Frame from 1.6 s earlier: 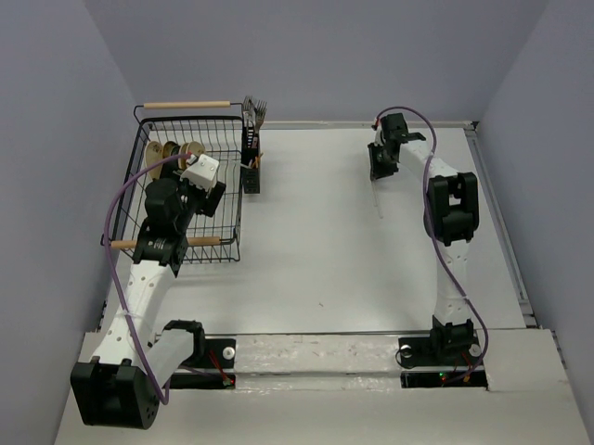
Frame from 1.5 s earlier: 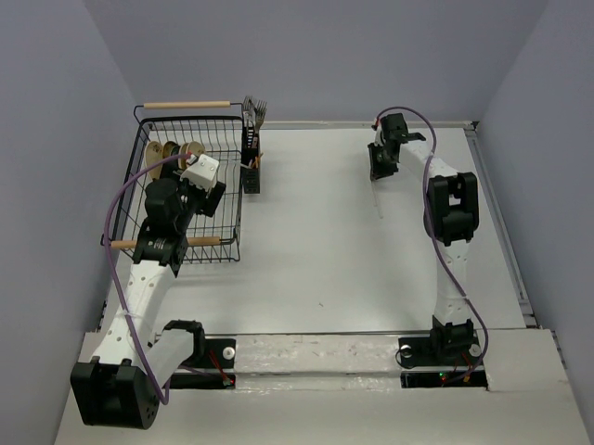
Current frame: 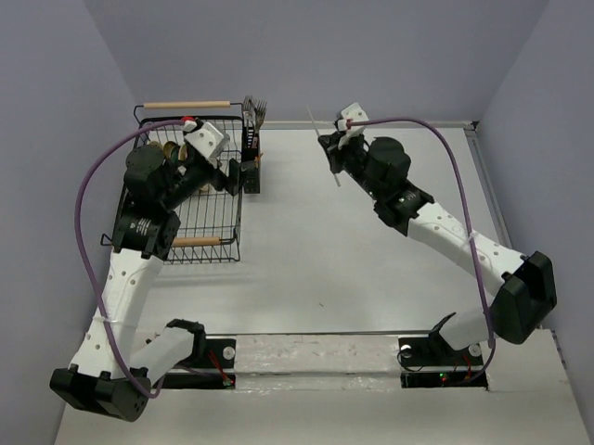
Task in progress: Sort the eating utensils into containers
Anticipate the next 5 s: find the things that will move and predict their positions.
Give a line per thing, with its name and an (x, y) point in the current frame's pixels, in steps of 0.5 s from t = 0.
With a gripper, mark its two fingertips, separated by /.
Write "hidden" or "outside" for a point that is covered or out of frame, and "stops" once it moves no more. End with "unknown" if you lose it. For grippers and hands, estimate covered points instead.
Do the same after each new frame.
white chopstick: (324, 146) (297, 157) (271, 167) (250, 166) (249, 145) (248, 127) (247, 137) (256, 165) stops
robot's left gripper: (228, 136)/(255, 160) (244, 146)/(269, 171) (243, 148)/(264, 166) (260, 156)/(260, 156) (251, 133)/(251, 133) (250, 103)/(250, 103) (252, 112)/(252, 112) (255, 133)/(257, 135) (229, 117)/(254, 131) (209, 119)/(238, 130) (212, 123)/(240, 135)
robot's right gripper: (320, 136)/(320, 136) (253, 184)/(253, 184) (253, 176)/(253, 176) (252, 172)/(252, 172) (250, 178)/(269, 156) (272, 190)/(292, 171) (291, 190)/(313, 173) (299, 190)/(322, 175) (362, 140)/(386, 139) (357, 175)/(376, 174) (367, 178)/(367, 178)

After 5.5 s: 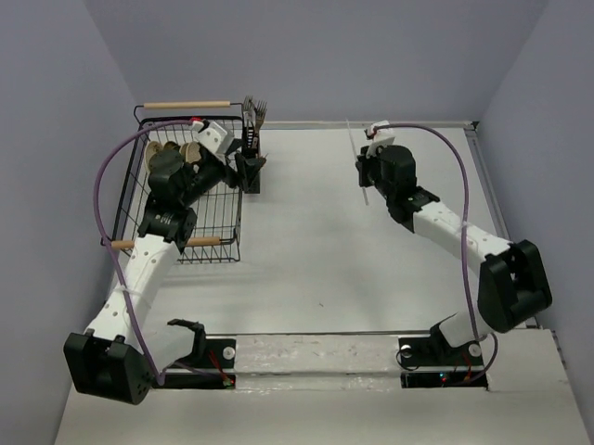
white chopstick: (357, 162) (311, 154) (295, 160) (278, 165) (254, 146) (240, 131) (245, 137) (248, 148) (253, 163) (255, 169) (255, 169)
robot's left gripper: (244, 141)/(266, 158) (276, 157)/(292, 179) (269, 149)/(281, 161) (277, 156)/(277, 156) (257, 135)/(257, 135) (239, 110)/(239, 110) (245, 117)/(245, 117) (248, 124)/(248, 124) (231, 120)/(254, 131) (170, 145)/(205, 154) (151, 196)/(188, 201)
robot's right gripper: (356, 163)/(356, 163) (297, 166)/(297, 166) (286, 179)/(286, 179) (281, 183)/(281, 183) (272, 193)/(286, 175) (273, 194)/(286, 177) (280, 197)/(294, 180) (285, 200)/(300, 184) (306, 198)/(327, 186) (380, 210)/(404, 215) (389, 222)/(413, 229)

